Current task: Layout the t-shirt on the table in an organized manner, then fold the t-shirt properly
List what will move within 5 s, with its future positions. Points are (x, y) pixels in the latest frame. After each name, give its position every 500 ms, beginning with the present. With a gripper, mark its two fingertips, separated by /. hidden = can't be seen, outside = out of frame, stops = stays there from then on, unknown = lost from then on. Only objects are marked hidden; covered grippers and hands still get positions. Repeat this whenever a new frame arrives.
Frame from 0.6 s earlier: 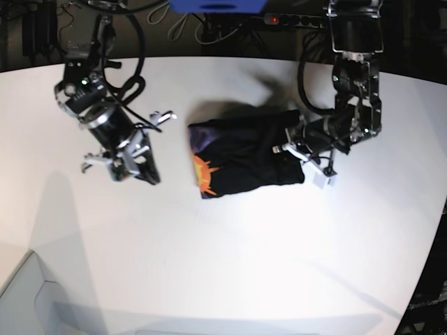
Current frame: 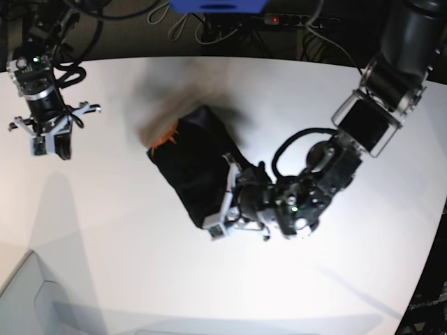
black folded t-shirt: (200, 166) (188, 160) (175, 154) (166, 149) stops
robot's left gripper: (223, 194)/(220, 188) (178, 179)/(178, 173) (163, 171)/(164, 165) (166, 191)/(172, 169) (164, 235)/(165, 211) (339, 216)/(339, 216) (398, 71)/(397, 71) (367, 5)/(367, 5) outside outside (293, 5)/(293, 5)
robot's right gripper: (69, 159)/(68, 159) (48, 133)/(47, 133) (47, 120)/(46, 120) (48, 118)/(47, 118) (52, 112)/(51, 112) (72, 121)/(71, 121) (67, 85)/(66, 85) (68, 22)/(67, 22) outside outside outside

